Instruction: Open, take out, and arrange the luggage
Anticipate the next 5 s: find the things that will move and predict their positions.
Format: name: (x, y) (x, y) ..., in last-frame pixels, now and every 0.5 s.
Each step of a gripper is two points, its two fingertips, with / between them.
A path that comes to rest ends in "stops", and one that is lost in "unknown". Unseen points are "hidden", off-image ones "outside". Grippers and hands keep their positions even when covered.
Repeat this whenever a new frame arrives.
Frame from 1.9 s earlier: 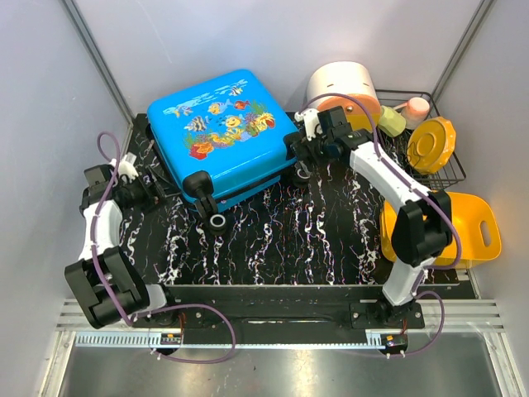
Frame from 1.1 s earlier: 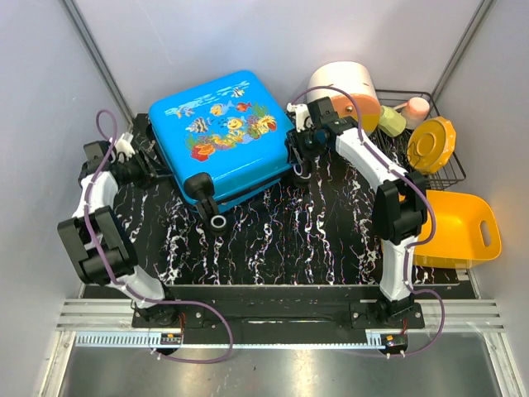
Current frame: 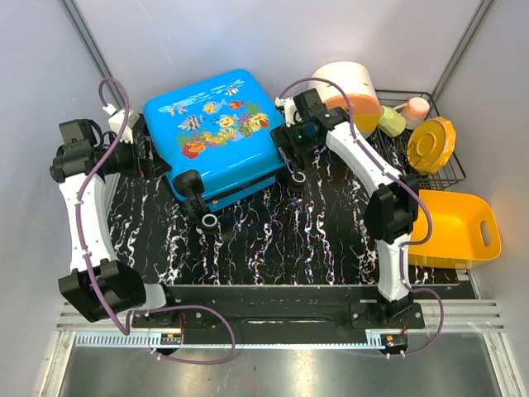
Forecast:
left gripper: (169, 172)/(169, 165) (182, 179)/(182, 172) (192, 193)/(197, 183) (204, 227)/(215, 222) (203, 245)/(213, 243) (216, 222)/(224, 213) (228, 195)/(242, 189) (215, 202)/(230, 195) (199, 215)/(211, 215) (188, 213)/(198, 217) (177, 199)/(188, 204)

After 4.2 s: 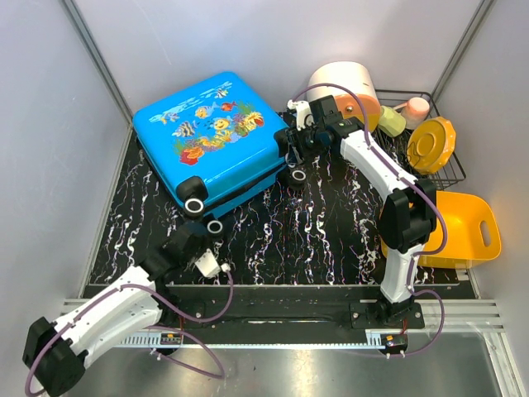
blue fish-print suitcase: (211, 146) (210, 142) (214, 141) (222, 145) (222, 149) (205, 163) (210, 162) (217, 161) (223, 159) (218, 157) (214, 155)
left gripper: (193, 220)/(204, 223) (183, 207)/(193, 211) (173, 198)/(184, 204) (159, 202)/(168, 201) (165, 193)/(162, 178) (159, 174)/(156, 164) (163, 146)/(161, 138) (179, 142)/(177, 133) (195, 145)/(195, 135) (210, 184)/(216, 171) (224, 224)/(236, 208)
right gripper: (286, 146)/(294, 164) (285, 145)/(293, 162) (291, 142)/(298, 160) (300, 141)/(309, 159) (295, 162)/(305, 179) (259, 202)/(268, 220) (286, 161)/(299, 169) (287, 172)/(296, 184) (286, 183)/(292, 198) (281, 177)/(289, 192) (277, 172)/(285, 186)

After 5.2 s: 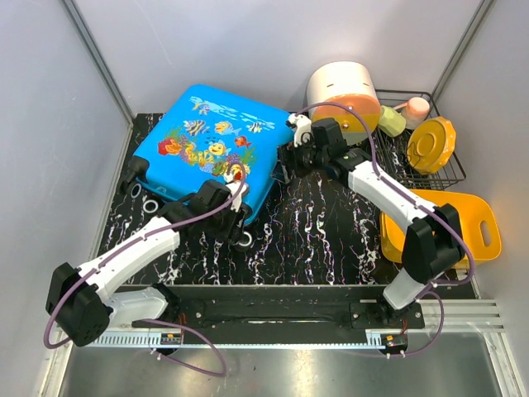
blue fish-print suitcase: (212, 154) (212, 141) (197, 134) (177, 121) (156, 125) (148, 130) (142, 131) stops
yellow plastic basket: (441, 229) (441, 229) (441, 229) (441, 229) (441, 229) (441, 229) (441, 229) (441, 229) (441, 229) (421, 228) (389, 226)
left gripper: (231, 242)/(246, 225) (218, 185)/(222, 159) (149, 134)/(151, 109) (99, 124)/(103, 102) (75, 138)/(69, 116) (62, 142)/(50, 124) (62, 150)/(45, 130) (123, 199)/(118, 180) (164, 219)/(165, 200) (174, 209)/(175, 190) (174, 196)/(175, 176)
right gripper: (274, 170)/(283, 183) (292, 169)/(304, 178) (256, 169)/(269, 179) (257, 161)/(269, 175) (274, 142)/(284, 157) (276, 145)/(283, 162) (280, 147)/(288, 163) (312, 149)/(319, 164) (357, 173)/(364, 189) (359, 200)/(366, 213) (328, 217)/(336, 223)

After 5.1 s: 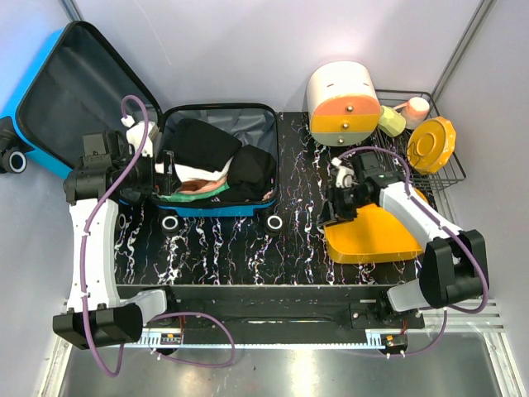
yellow plastic basket: (380, 226) (343, 219) (324, 198) (321, 189) stops
folded black cloth: (199, 145) (199, 145) (199, 145) (199, 145) (199, 145) (199, 145) (198, 140) (197, 133) (193, 125) (200, 129) (221, 142)
left gripper: (174, 192)/(174, 172) (176, 191)/(176, 171) (178, 188)/(181, 168) (175, 182)/(192, 171) (171, 166)/(188, 161) (174, 164)/(186, 163) (174, 151)/(183, 150) (173, 134)/(180, 132) (165, 119)/(172, 115) (168, 121)/(175, 114) (189, 130)/(195, 123)
right gripper: (319, 222)/(327, 226) (300, 236)/(307, 239) (308, 234)/(318, 239) (312, 231)/(337, 237) (298, 201)/(322, 216) (297, 183)/(315, 199) (294, 173)/(310, 188) (289, 165)/(303, 179) (282, 157)/(296, 170) (283, 160)/(297, 172) (292, 164)/(307, 176)

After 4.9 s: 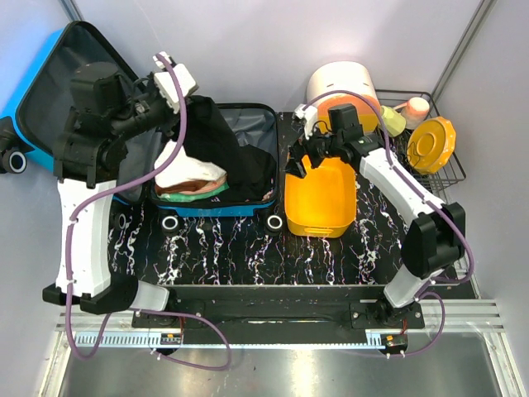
folded black cloth: (210, 136) (271, 178) (301, 204) (318, 205) (321, 201) (323, 196) stops
left gripper: (179, 126)/(185, 117) (241, 158)/(247, 152) (279, 174)/(286, 170) (303, 173)/(310, 169) (303, 171)/(310, 168) (303, 169)/(310, 166) (299, 164)/(314, 155) (254, 157)/(269, 145) (244, 164)/(258, 152) (247, 176)/(262, 164) (236, 182)/(253, 171)
right gripper: (287, 166)/(301, 177) (321, 163)/(335, 176) (340, 173)/(350, 184) (346, 177)/(354, 188) (346, 172)/(354, 183) (347, 167)/(355, 179) (354, 157)/(361, 170) (333, 171)/(345, 179) (323, 175)/(337, 181) (320, 175)/(333, 179) (320, 174)/(333, 179)

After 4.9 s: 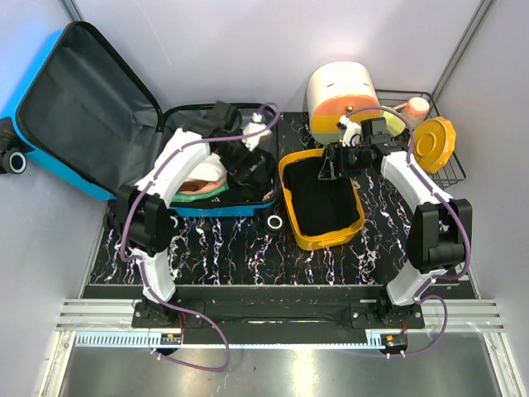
folded white towel: (194, 160) (196, 160) (201, 155) (220, 143) (263, 177) (291, 185) (299, 190) (307, 195) (314, 200) stops
left gripper: (241, 183)/(258, 171) (222, 181)/(238, 170) (208, 170)/(222, 161) (210, 134)/(220, 131) (272, 167)/(283, 165) (302, 175)/(314, 175) (277, 165)/(289, 162) (252, 155)/(263, 149) (227, 145)/(237, 137) (174, 177)/(176, 165) (178, 180)/(179, 167)
right gripper: (320, 175)/(333, 179) (318, 173)/(332, 178) (317, 170)/(330, 175) (316, 166)/(329, 170) (318, 167)/(331, 172) (352, 167)/(359, 181) (350, 176)/(358, 187) (347, 185)/(358, 193) (345, 193)/(357, 198) (341, 174)/(353, 179) (341, 171)/(353, 177)

